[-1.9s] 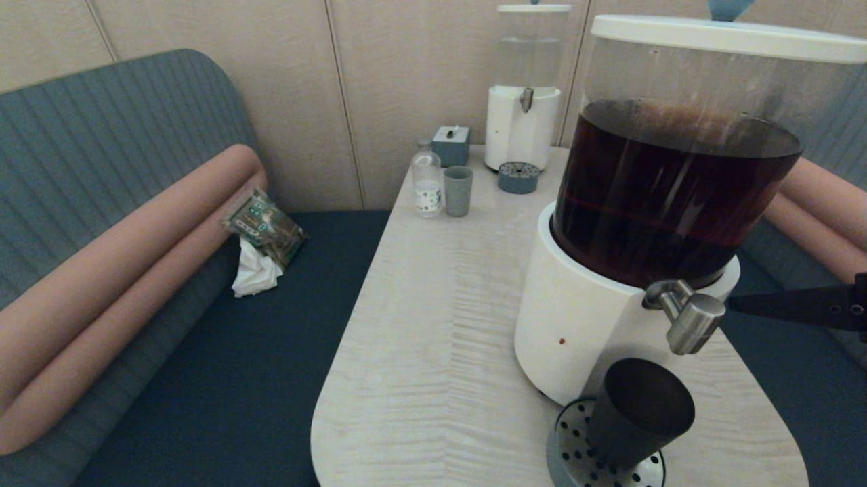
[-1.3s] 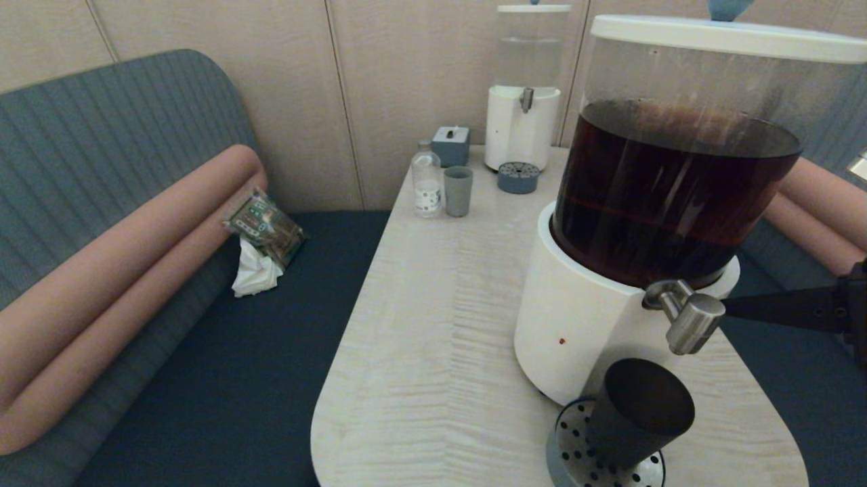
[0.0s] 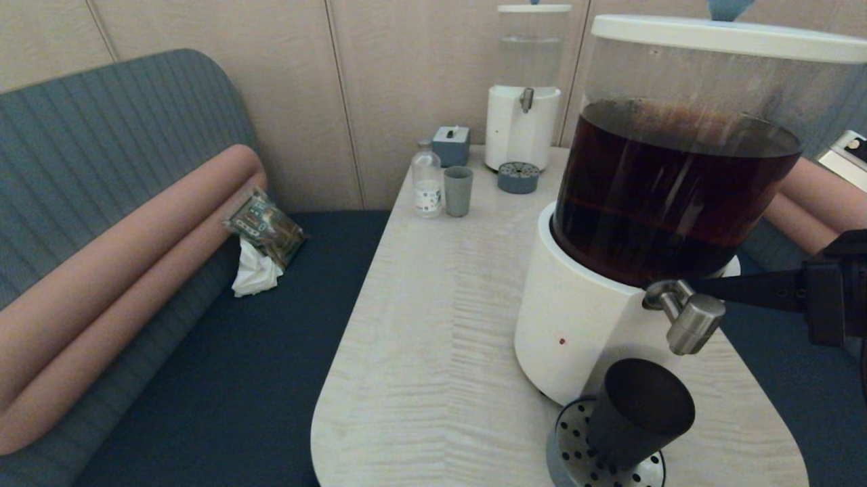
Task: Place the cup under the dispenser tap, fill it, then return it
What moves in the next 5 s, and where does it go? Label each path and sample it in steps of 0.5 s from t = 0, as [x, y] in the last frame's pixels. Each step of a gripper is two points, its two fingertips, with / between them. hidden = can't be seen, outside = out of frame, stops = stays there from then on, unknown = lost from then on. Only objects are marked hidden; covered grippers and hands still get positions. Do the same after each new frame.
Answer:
metal tap lever: [680, 294] [680, 294] [673, 295] stops
robot's right gripper: [700, 287]/[701, 286] [690, 284]/[692, 283] [676, 283]/[677, 282] [667, 285]/[668, 285] [663, 289]/[664, 288] [664, 284]/[665, 284] [688, 270]/[689, 269] [726, 268]/[727, 267] [828, 266]/[830, 266] outside outside

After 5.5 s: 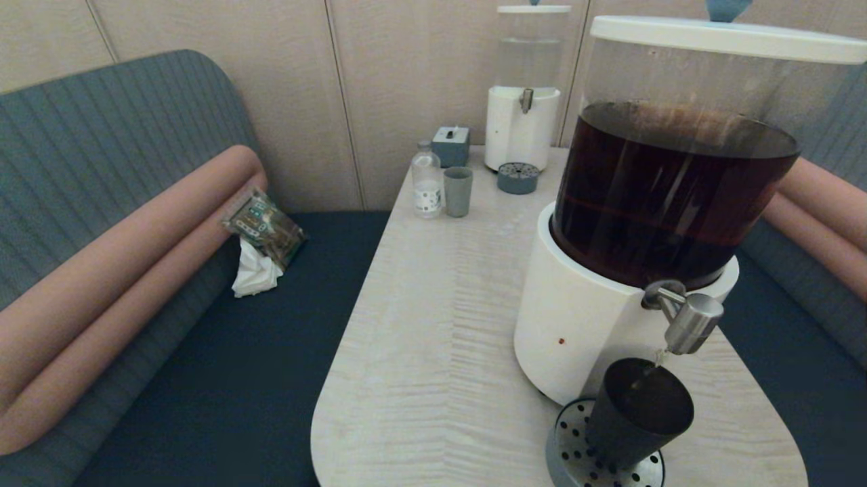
robot's left gripper: outside outside outside outside outside outside outside outside [100, 215]/[101, 216] [301, 179]/[302, 178] [458, 254]/[459, 255]

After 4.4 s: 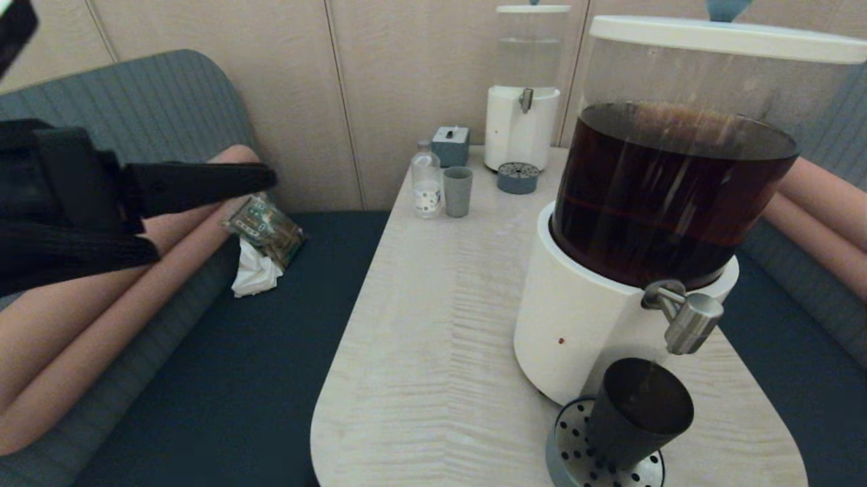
robot's left gripper: [265, 166]/[266, 166] [432, 235]/[433, 236] [502, 276]/[503, 277] [536, 278]/[537, 279] [587, 299]/[588, 301] [646, 311]/[647, 313] [654, 313]/[655, 315] [638, 288]/[639, 289] [640, 281]/[642, 283] [640, 287]/[641, 289] [650, 275]/[651, 277]

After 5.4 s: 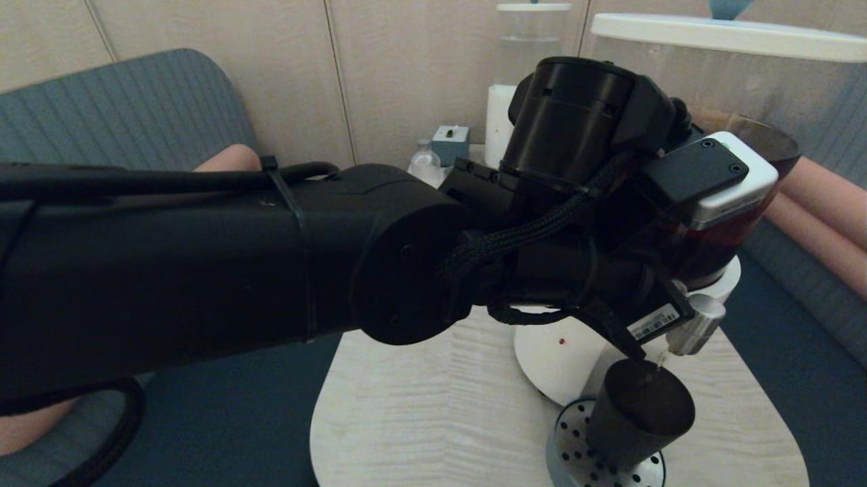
robot's left gripper: [659, 267]/[660, 269] [642, 290]/[643, 292] [644, 299]/[645, 300] [659, 301]/[661, 303] [669, 294]/[670, 296] [673, 290]/[674, 292] [679, 283]/[680, 285] [677, 286]/[679, 288] [633, 312]/[634, 314] [573, 288]/[576, 289] [456, 330]/[457, 331]

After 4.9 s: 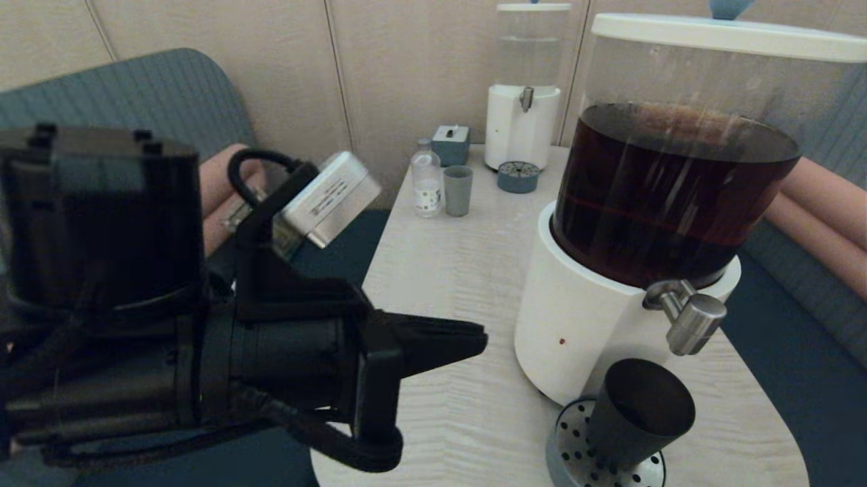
robot's left gripper: [480, 325]/[481, 326] [447, 333]/[448, 334] [467, 363]/[483, 401] [487, 357]/[516, 435] [517, 379]/[550, 471] [557, 374]/[598, 465] [565, 382]/[607, 472] [572, 372]/[616, 458] [584, 363]/[630, 447] [598, 365]/[645, 449] [605, 367]/[652, 450]

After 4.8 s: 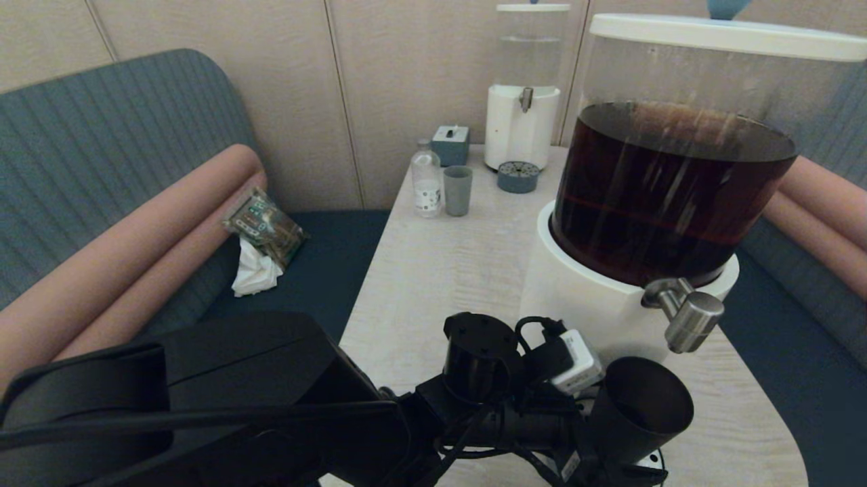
black cup: [638, 413] [638, 411] [638, 411] [639, 412] [641, 416] [627, 428] [572, 413] [480, 342] [416, 266] [413, 283] [414, 289]
robot's left gripper: [603, 367]/[651, 451] [606, 367]/[653, 450] [615, 367]/[663, 450] [619, 368]/[665, 444] [631, 386]/[661, 437] [617, 404]/[647, 458] [569, 393]/[601, 447] [476, 315]/[508, 347] [419, 253]/[447, 268] [413, 268]/[438, 279] [414, 280]/[438, 290]

